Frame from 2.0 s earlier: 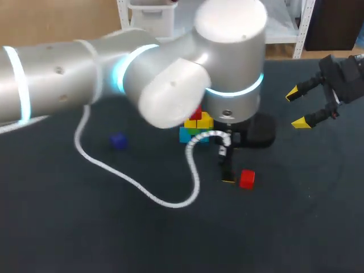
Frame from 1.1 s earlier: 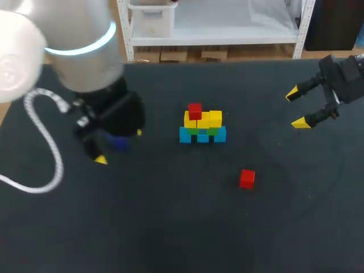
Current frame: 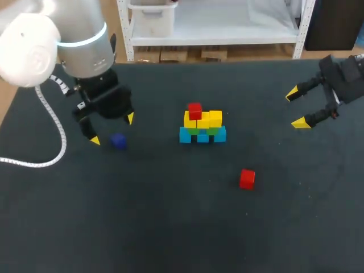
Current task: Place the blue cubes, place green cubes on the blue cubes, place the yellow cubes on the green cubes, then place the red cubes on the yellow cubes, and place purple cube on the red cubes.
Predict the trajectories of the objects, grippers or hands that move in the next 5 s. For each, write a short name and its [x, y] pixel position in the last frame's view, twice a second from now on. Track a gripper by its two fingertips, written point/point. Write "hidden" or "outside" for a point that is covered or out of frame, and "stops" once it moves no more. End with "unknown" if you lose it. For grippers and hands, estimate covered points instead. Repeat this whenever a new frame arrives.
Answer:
robot's left gripper: [128, 122]/[99, 141] [128, 116]/[102, 136] [124, 114]/[97, 134] [124, 114]/[97, 133] [124, 114]/[97, 134] [125, 112]/[99, 132] [111, 106]/[87, 128] [107, 106]/[84, 128] stops
robot's right gripper: [294, 124]/[288, 100] [294, 124]/[288, 100] [294, 124]/[288, 100] [304, 122]/[291, 96] [295, 143]/[267, 121] [298, 152]/[262, 137] [295, 151]/[260, 138] [289, 155]/[254, 141] [279, 177]/[244, 162] [272, 180]/[237, 168] [266, 176]/[235, 166]

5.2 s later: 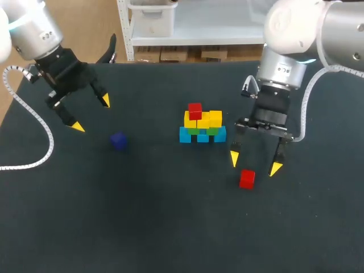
red cube: [247, 179] [247, 179] [247, 179] [247, 179] [247, 158] [246, 136] [246, 114] [238, 110] [230, 106] [221, 102] [223, 102]
robot's right gripper: [267, 175]/[234, 166] [259, 174]/[234, 167] [258, 177]/[235, 170] [256, 176]/[239, 172] [253, 176]/[241, 173] [249, 143]/[239, 137] [252, 113]/[245, 106] [243, 104]/[241, 96] [232, 101]/[232, 91] [223, 105]/[226, 95] [227, 104]/[228, 94]

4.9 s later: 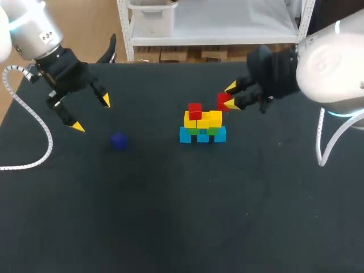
red cube: [224, 102] [220, 104] [217, 105] [213, 109] [211, 110] [210, 109] stops
robot's right gripper: [227, 104]/[228, 94] [223, 104]/[223, 95] [220, 106]/[220, 97] [216, 110]/[216, 101] [214, 110]/[214, 102] [213, 110]/[213, 102] stops

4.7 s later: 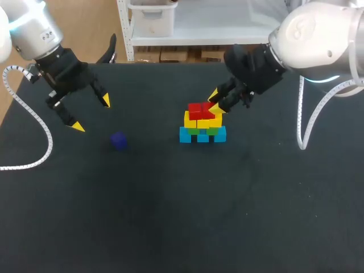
robot's right gripper: [212, 111]/[211, 103] [212, 111]/[211, 103] [212, 112]/[211, 102] [213, 119]/[212, 95] [210, 119]/[208, 94] [207, 117]/[205, 93] [206, 116]/[204, 92] [205, 115]/[202, 92] [204, 114]/[202, 91] [204, 109]/[201, 85] [225, 102]/[224, 78]

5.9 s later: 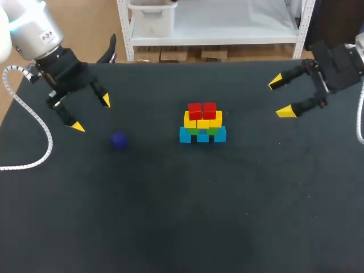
purple cube: [118, 141] [118, 141] [118, 141] [118, 141] [118, 141] [119, 140] [126, 119] [135, 93] [162, 85] [185, 91] [200, 101]
robot's left gripper: [107, 106]/[84, 129] [106, 109]/[83, 131] [125, 122]/[101, 141] [126, 124]/[102, 143] [127, 130]/[107, 145] [119, 135]/[111, 141] [122, 118]/[118, 126] [130, 87]/[128, 96] [156, 79]/[155, 88] [182, 86]/[182, 95] [195, 95]/[195, 104]

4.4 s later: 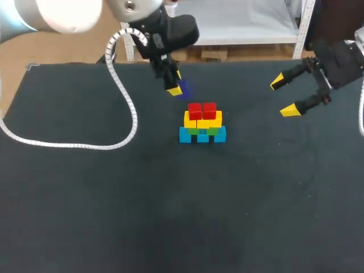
purple cube: [182, 89] [198, 100] [204, 103] stops
robot's left gripper: [177, 83]/[177, 92] [194, 94]/[193, 102] [200, 98]/[200, 106] [199, 96]/[199, 105] [199, 97]/[199, 105] [199, 96]/[199, 104] [199, 97]/[199, 105] [200, 95]/[200, 106] [205, 90]/[204, 108] [210, 87]/[209, 106] [212, 84]/[210, 104]

